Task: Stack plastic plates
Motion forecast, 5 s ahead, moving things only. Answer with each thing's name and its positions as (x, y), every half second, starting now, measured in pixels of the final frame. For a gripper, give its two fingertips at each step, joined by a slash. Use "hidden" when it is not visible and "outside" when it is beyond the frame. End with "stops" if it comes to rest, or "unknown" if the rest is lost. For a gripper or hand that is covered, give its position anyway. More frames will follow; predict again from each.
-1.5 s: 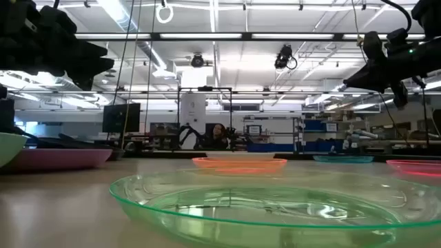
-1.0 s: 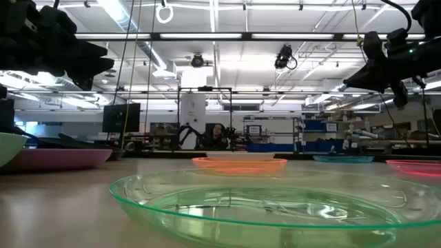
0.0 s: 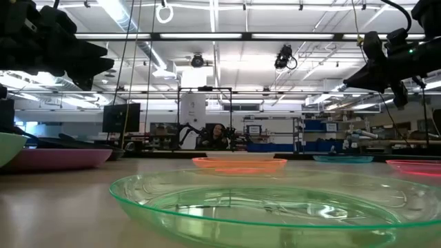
robot's left gripper: (114, 63)/(106, 54) (114, 63)/(106, 54) (114, 63)/(106, 54) (114, 64)/(106, 54) (114, 63)/(106, 54) (114, 64)/(106, 54) (114, 63)/(106, 54) (115, 61)/(106, 52) (115, 48)/(106, 34) (110, 30)/(99, 16) (118, 1)/outside
robot's right gripper: (344, 82)/(346, 84) (344, 82)/(346, 84) (344, 82)/(346, 84) (343, 70)/(344, 73) (339, 47)/(339, 50) (325, 38)/(325, 42) (316, 58)/(316, 62) (304, 22)/(304, 27) (302, 12)/(301, 17) (297, 34)/(298, 37) (297, 8)/(299, 16)

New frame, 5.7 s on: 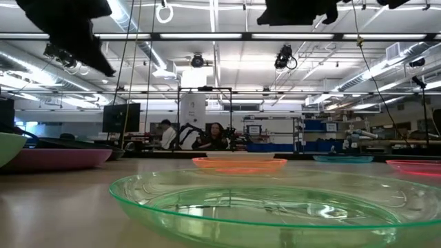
black plastic plate: (81, 149) (81, 149) (81, 149) (81, 149) (81, 149) (82, 145) (89, 137) (95, 152) (103, 154) (110, 153) (112, 153)
robot's left gripper: (113, 76)/(109, 73) (106, 103)/(111, 105) (98, 129)/(104, 135) (98, 141)/(105, 146) (103, 142)/(110, 147) (96, 144)/(103, 150) (93, 155)/(98, 163) (96, 154)/(102, 161) (107, 156)/(110, 161) (128, 150)/(129, 151) (127, 147)/(129, 149)
robot's right gripper: (258, 23)/(268, 25) (259, 53)/(273, 53) (253, 35)/(268, 37) (261, 12)/(276, 12) (260, 11)/(276, 11) (260, 11)/(276, 11) (260, 11)/(276, 11) (260, 12)/(276, 12) (260, 12)/(275, 12) (260, 14)/(275, 13) (259, 16)/(276, 14)

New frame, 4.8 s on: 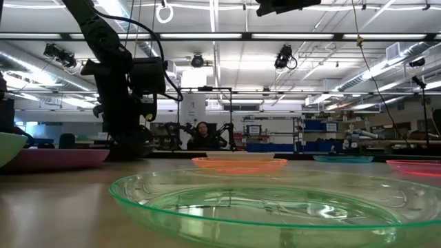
robot's left gripper: (127, 149)/(130, 152) (127, 138)/(130, 141) (154, 77)/(155, 75) outside outside outside outside outside (78, 50)/(74, 44) (87, 67)/(81, 63) (79, 55)/(72, 49)
robot's right gripper: (260, 14)/(276, 13) (257, 16)/(277, 15) outside outside outside outside outside outside outside outside outside

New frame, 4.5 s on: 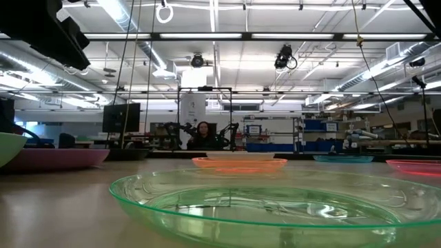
purple plastic plate: (49, 159) (49, 159) (49, 159) (49, 159) (49, 159) (49, 159) (49, 159) (49, 159) (49, 159) (56, 159) (75, 156)
robot's left gripper: (87, 67)/(81, 63) (79, 55)/(72, 49) (71, 57)/(63, 51) (81, 111)/(79, 110) (93, 127)/(93, 126) (89, 146)/(89, 146) (103, 132)/(104, 129) (87, 154)/(89, 157) (70, 167)/(68, 172) (72, 169)/(68, 175) (75, 171)/(72, 172)
robot's right gripper: outside outside (132, 50)/(132, 51) (149, 60)/(149, 61) (144, 81)/(144, 82) (152, 67)/(154, 68) (154, 72)/(156, 73) (151, 74)/(153, 75) (150, 74)/(152, 75) (149, 75)/(151, 76) (144, 73)/(146, 74)

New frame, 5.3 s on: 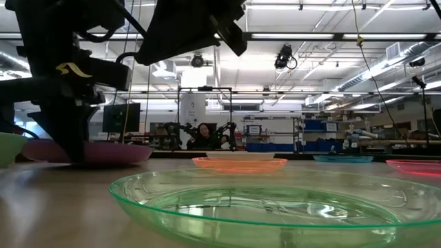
black plastic plate: (110, 154) hidden hidden hidden (110, 154) (110, 154) (110, 154) (113, 154) (119, 154) (116, 154) (109, 154)
purple plastic plate: (87, 152) (92, 150) (95, 142) (98, 127) (100, 113) (103, 114) (108, 125) (113, 134) (120, 139) (116, 143) (108, 146)
robot's left gripper: (82, 160)/(80, 161) (72, 158)/(70, 159) (99, 135)/(99, 135) (107, 116)/(107, 116) (103, 110)/(103, 110) (114, 116)/(114, 116) (113, 126)/(113, 126) (130, 124)/(130, 124) (132, 137)/(133, 137) (127, 138)/(127, 138) (120, 138)/(121, 140)
robot's right gripper: (141, 60)/(144, 61) (141, 56)/(143, 58) (141, 56)/(143, 58) (139, 56)/(141, 58) (126, 6)/(129, 8) outside outside outside stops

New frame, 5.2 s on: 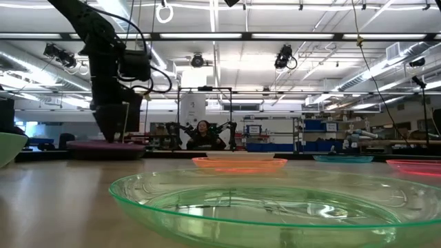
black plastic plate: (107, 154) (107, 154) (107, 154) (107, 154) (107, 154) (107, 154) (107, 154) (110, 147) (129, 136) (158, 118) (182, 104)
purple plastic plate: (105, 147) (106, 148) (106, 149) (106, 149) (106, 149) (106, 149) (106, 149) (110, 143) (129, 132) (159, 115) (182, 101)
robot's left gripper: (109, 140)/(111, 142) (97, 141)/(97, 144) (110, 134)/(108, 133) (117, 133)/(118, 132) (117, 141)/(118, 143) (108, 153)/(109, 158) (107, 157)/(108, 162) (106, 148)/(106, 149) (123, 131)/(123, 131) (132, 123)/(131, 123) (161, 124)/(160, 125)
robot's right gripper: outside outside outside outside outside outside outside outside outside (242, 11)/(258, 14) (267, 22)/(285, 23)

